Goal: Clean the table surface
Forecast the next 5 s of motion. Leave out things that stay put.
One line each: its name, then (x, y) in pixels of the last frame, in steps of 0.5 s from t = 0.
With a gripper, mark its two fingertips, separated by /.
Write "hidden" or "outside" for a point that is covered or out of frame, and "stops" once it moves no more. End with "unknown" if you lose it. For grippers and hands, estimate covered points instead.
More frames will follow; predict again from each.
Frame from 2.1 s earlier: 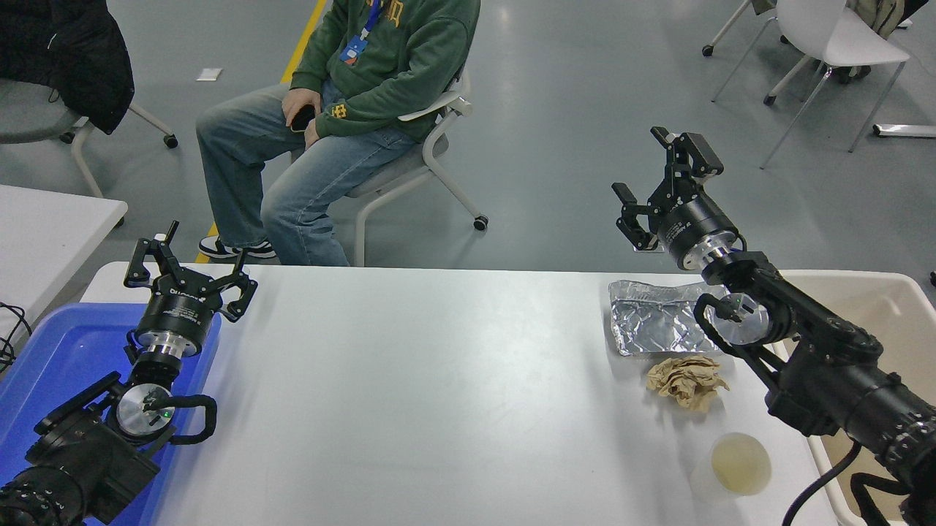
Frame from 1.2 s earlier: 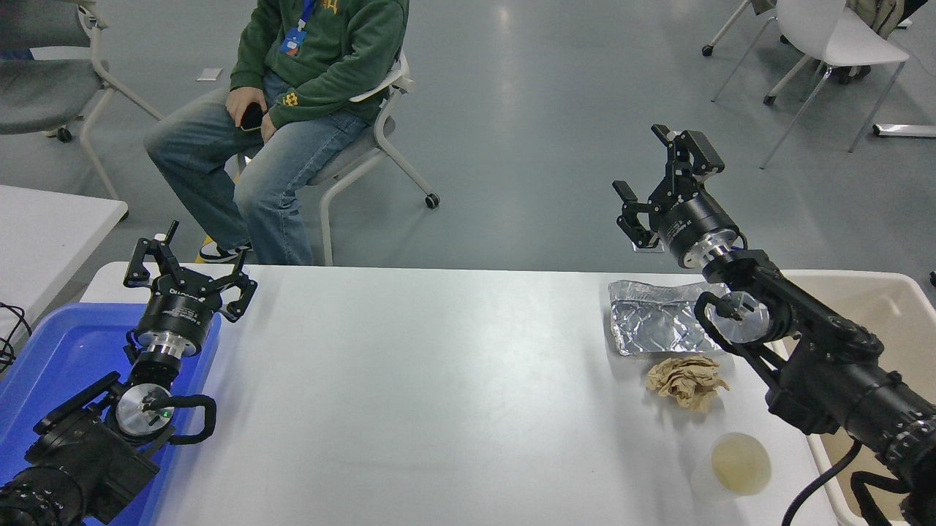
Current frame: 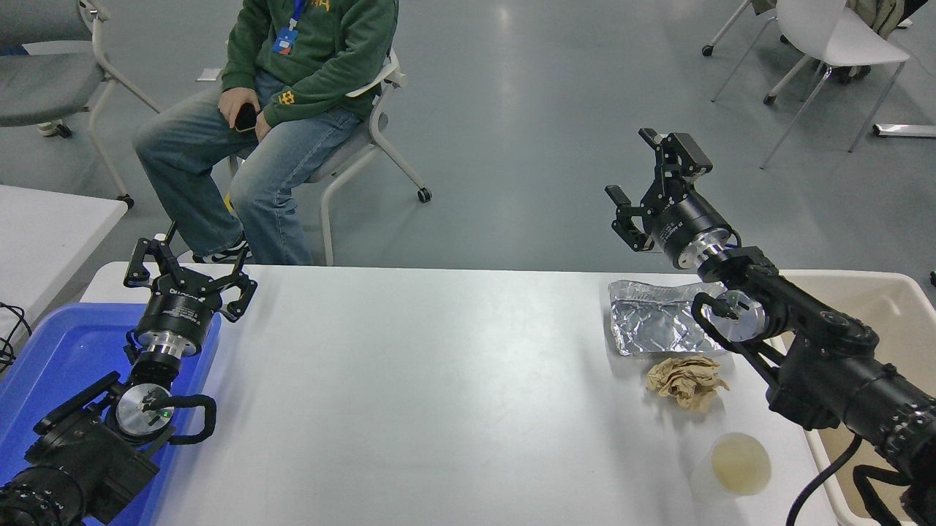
right gripper: (641, 131)/(607, 188) (630, 138)/(610, 196) (636, 168)/(641, 220) (667, 241)/(697, 276) (702, 321)/(723, 337) (742, 393)/(747, 398) (775, 440)/(779, 445) (764, 461)/(769, 465) (741, 472)/(746, 476) (726, 466)/(730, 471) (747, 462)/(750, 469)

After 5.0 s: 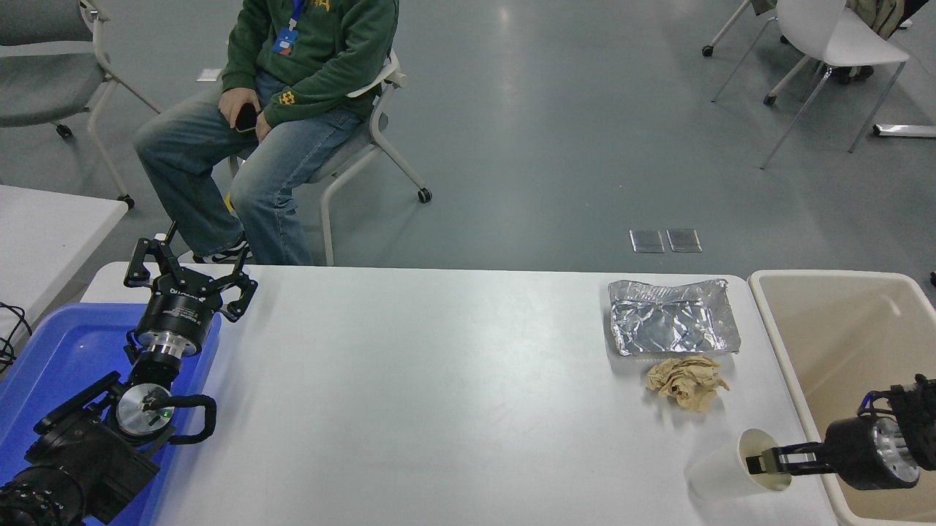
white paper cup: (739, 466) (741, 445) (727, 389) (713, 315) (721, 249) (731, 214) (733, 212) (771, 178) (831, 164) (864, 207) (887, 261)
right gripper: (747, 462)/(750, 469) (750, 441)/(753, 448) (741, 386)/(745, 394) (738, 314)/(742, 324) (755, 250)/(760, 261) (770, 217)/(776, 227) (772, 215)/(778, 225) (809, 182)/(813, 192) (856, 172)/(860, 181) (870, 216)/(874, 222) (889, 265)/(893, 272)

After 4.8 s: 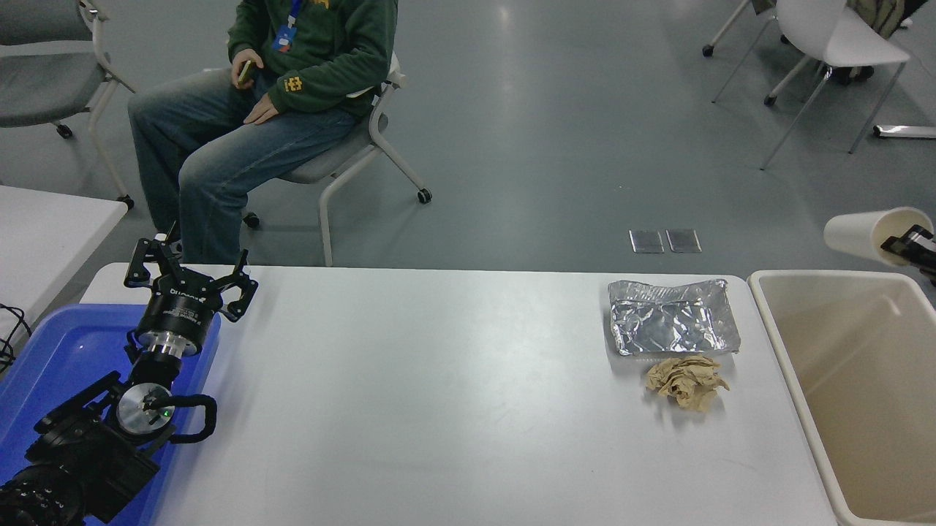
white paper cup: (879, 235) (898, 297) (891, 331) (850, 378) hidden hidden hidden hidden hidden hidden hidden
right gripper: (882, 244)/(886, 250) (899, 295)/(902, 302) (885, 322)/(891, 330) (879, 327)/(886, 346) (873, 312)/(882, 328) (887, 269)/(893, 285) (873, 225)/(882, 257) (792, 184)/(804, 245) (702, 164)/(696, 226) (649, 174)/(620, 234) (644, 197)/(604, 250)

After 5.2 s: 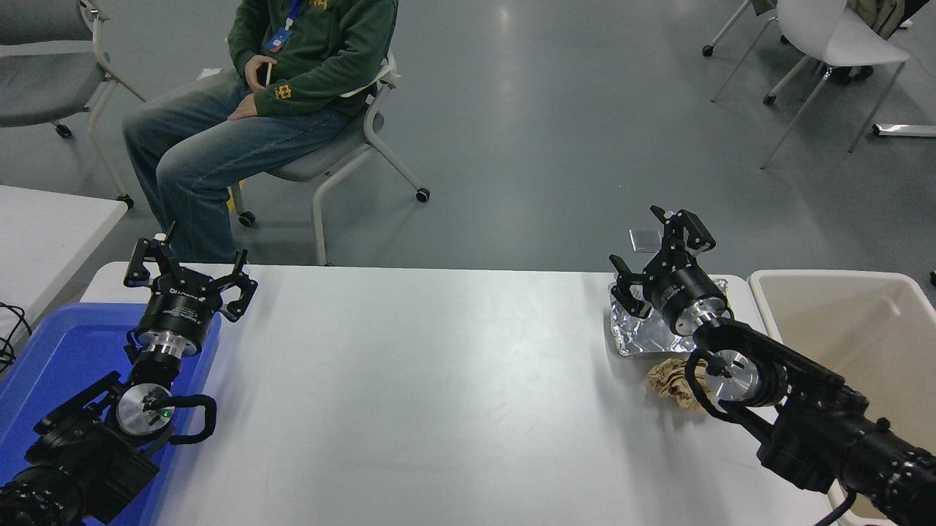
right gripper: (652, 207)/(611, 257) (655, 215)/(616, 263) (656, 214)/(616, 262) (647, 211)/(618, 261) (635, 215)/(635, 263) (643, 231)/(672, 267) (666, 265)/(681, 275) (671, 287)/(678, 299) (680, 307)/(686, 320) (697, 324)/(702, 337) (702, 334)/(706, 345)

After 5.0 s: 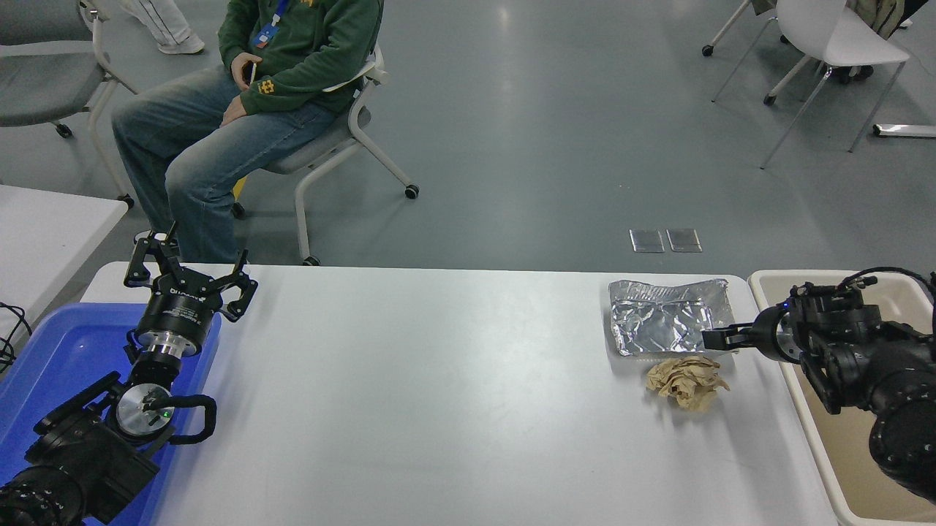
aluminum foil tray: (673, 317) (673, 317) (666, 317) (661, 317) (654, 312) (650, 286) (672, 222) (713, 142) (729, 119) (737, 114) (739, 145)
right gripper: (702, 335)/(706, 345) (708, 339)/(711, 349) (706, 344)/(708, 352) (704, 340)/(707, 347) (700, 327)/(702, 334) (699, 309)/(700, 316) (717, 263)/(716, 269) (754, 198)/(752, 205) (774, 176)/(772, 183) (788, 168)/(786, 176) (799, 194)/(799, 201)

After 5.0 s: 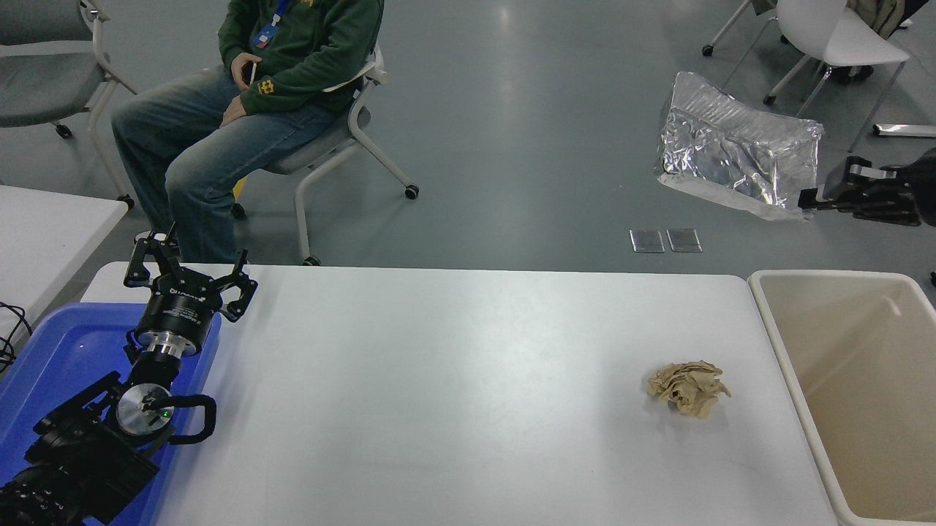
aluminum foil tray: (739, 148) (736, 171) (761, 171) (824, 173) (871, 198) (885, 237) (887, 265) (891, 286) (858, 343) (800, 411) hidden
right gripper: (800, 196)/(800, 203) (800, 216)/(800, 223) (822, 216)/(822, 224) (884, 223)/(884, 231) outside outside (927, 320)/(926, 326) (928, 332)/(926, 338) (925, 341)/(929, 351) (921, 318)/(932, 334) (924, 291)/(932, 304)

